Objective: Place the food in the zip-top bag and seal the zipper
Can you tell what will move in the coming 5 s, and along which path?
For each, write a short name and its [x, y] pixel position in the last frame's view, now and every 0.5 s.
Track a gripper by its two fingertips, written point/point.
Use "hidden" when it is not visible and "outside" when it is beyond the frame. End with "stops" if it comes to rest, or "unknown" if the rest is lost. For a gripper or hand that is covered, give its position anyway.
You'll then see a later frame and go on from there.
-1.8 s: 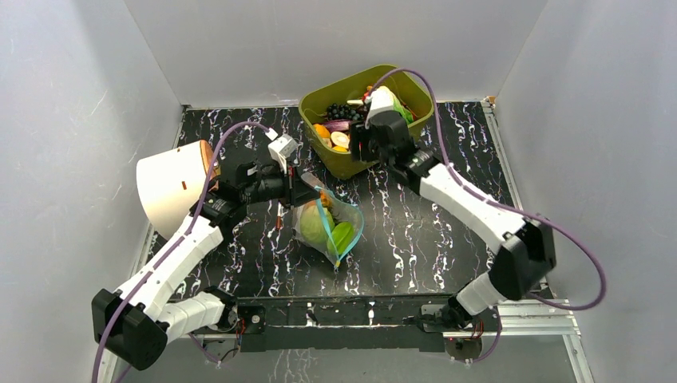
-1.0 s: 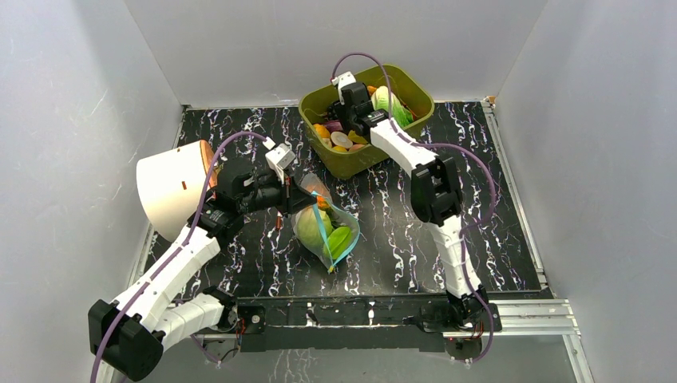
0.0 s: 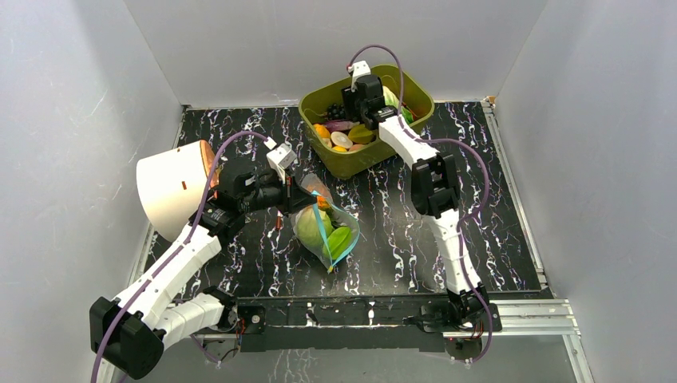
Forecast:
robot's right gripper: [349, 104]/[362, 100] [356, 103]/[366, 99] [364, 101]/[372, 98] [370, 100]/[372, 99] [369, 99]/[369, 99] [367, 86]/[367, 86] [362, 92]/[368, 90] [361, 110]/[370, 108] [364, 105]/[375, 104] [374, 100]/[375, 100] [375, 103]/[375, 103]

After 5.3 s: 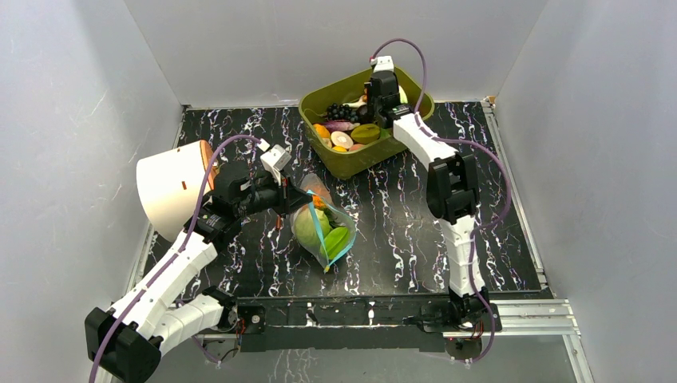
clear zip-top bag with blue zipper: [324, 224] [322, 223] [322, 223] [322, 219] [322, 214] [323, 215] [324, 214] [330, 212] [325, 210] stops
white-grey oyster mushroom: hidden [364, 103] [367, 124] [364, 161] [352, 206] [340, 216] [329, 213] [336, 204] [339, 194] hidden hidden
robot's left gripper: [312, 197]/[312, 197] [310, 196]/[310, 196] [310, 193]/[310, 193] [310, 189]/[310, 189] [311, 185]/[311, 185] [316, 186]/[316, 186] [321, 182]/[321, 182] stops
robot's right gripper: [375, 99]/[375, 99] [372, 92]/[372, 92] [371, 114]/[371, 114] [384, 151]/[384, 151] [367, 198]/[367, 198] [352, 204]/[352, 204] [340, 199]/[340, 199] [348, 183]/[348, 183] [347, 173]/[347, 173] [354, 167]/[354, 167] [349, 187]/[349, 187]

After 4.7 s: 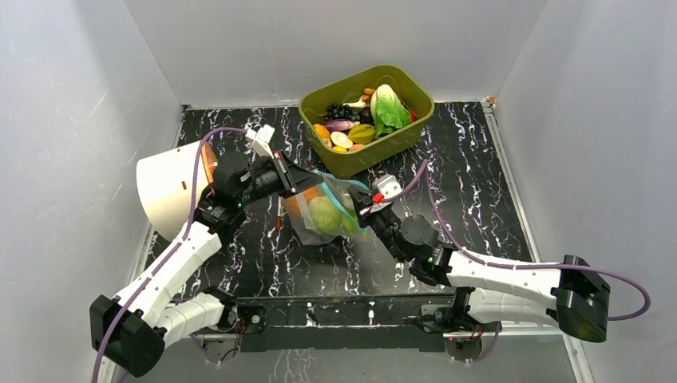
clear zip-top bag with blue zipper: [325, 210] [322, 205] [326, 213] [327, 213] [323, 218] [322, 221] stops
white-grey oyster mushroom: hidden [345, 194] hidden [342, 201] [339, 211] [338, 215] [338, 216] [337, 216] [333, 219] stops
robot's left gripper: [322, 177]/[322, 177] [324, 177]/[324, 177] [324, 180]/[324, 180] [322, 185]/[322, 185] [319, 193]/[319, 193] [318, 197]/[318, 197] [318, 198]/[318, 198] [314, 197]/[314, 197] [308, 201]/[308, 201] stops
robot's right gripper: [349, 187]/[349, 187] [331, 197]/[331, 197] [332, 196]/[345, 187] [348, 172]/[368, 162] [357, 125]/[376, 120] [350, 100]/[367, 93] [357, 105]/[372, 98] [365, 112]/[380, 109] [384, 105]/[399, 114] [386, 128]/[394, 137] [392, 137]/[395, 140]

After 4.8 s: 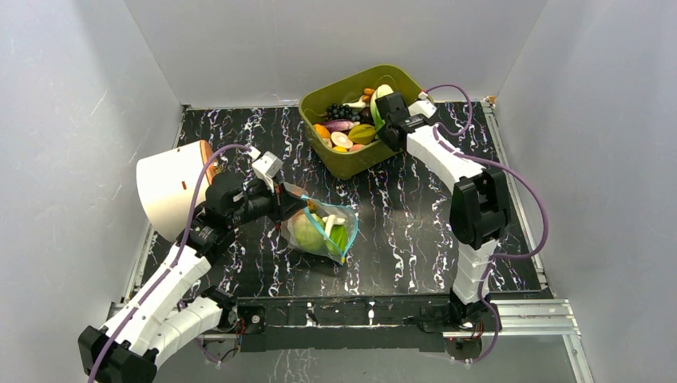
olive green bin of toy food: [366, 119] [374, 136] [382, 153] stops
orange lumpy toy food piece: [367, 95] [366, 110] [364, 125] [364, 126] hidden hidden hidden hidden hidden [374, 108] [375, 128]
white-grey oyster mushroom: [357, 104] [357, 121] [357, 139] stops
green and white napa cabbage: [386, 110] [390, 122] [393, 135] [393, 136] hidden hidden hidden [403, 129] [402, 129] [389, 133] [390, 132]
robot's right gripper: [388, 137]/[391, 140] [409, 146]/[413, 147] [428, 150]/[439, 151] [408, 128]/[419, 128] [362, 131]/[372, 133] [362, 123]/[370, 130] [359, 121]/[364, 126] [362, 123]/[362, 123] [371, 122]/[371, 122] [379, 114]/[379, 114] [382, 141]/[382, 141]

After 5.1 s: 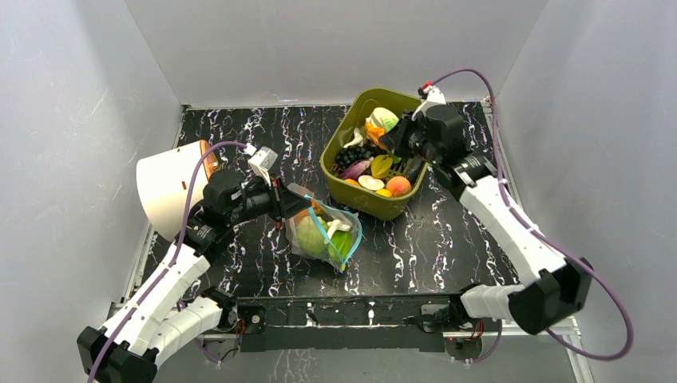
orange lumpy toy food piece: [376, 132] [362, 184] [358, 216] [345, 216] [335, 210] [329, 209] [325, 210] [322, 211] [323, 215] stops
robot's right gripper: [382, 139]/[382, 139] [373, 191]/[373, 191] [370, 220]/[370, 220] [358, 218]/[358, 218] [342, 211]/[342, 211] [324, 206]/[325, 206] [330, 206]/[340, 200] [339, 180]/[353, 172] [353, 149]/[367, 143] [349, 141]/[363, 136] [348, 131]/[360, 126]

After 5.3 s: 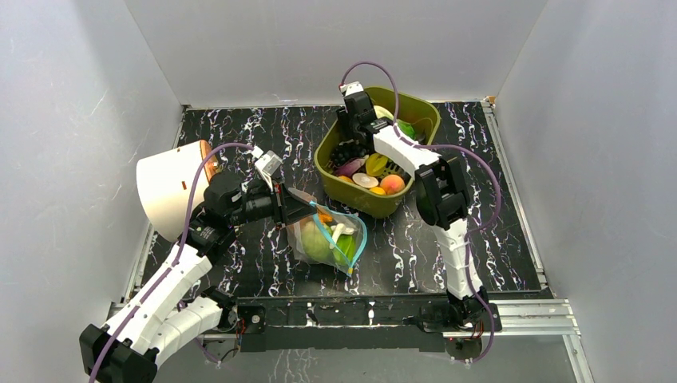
white-grey oyster mushroom: hidden hidden hidden [355, 128] [362, 137] [366, 172] [369, 208] [358, 215] [346, 215] [340, 208] hidden
robot's left gripper: [316, 209]/[316, 209] [317, 208]/[317, 208] [317, 207]/[317, 207] [318, 205]/[318, 205] [316, 198]/[316, 198] [315, 197]/[315, 197] [316, 195]/[316, 195] [317, 195]/[317, 195] [320, 197]/[320, 197] stops
robot's right gripper: [348, 131]/[360, 127] [348, 134]/[357, 132] [355, 127]/[355, 127] [357, 122]/[357, 122] [368, 139]/[368, 139] [371, 179]/[371, 179] [367, 206]/[367, 206] [357, 215]/[357, 215] [341, 209]/[341, 209] [331, 203]/[332, 203] [346, 210]/[356, 201]

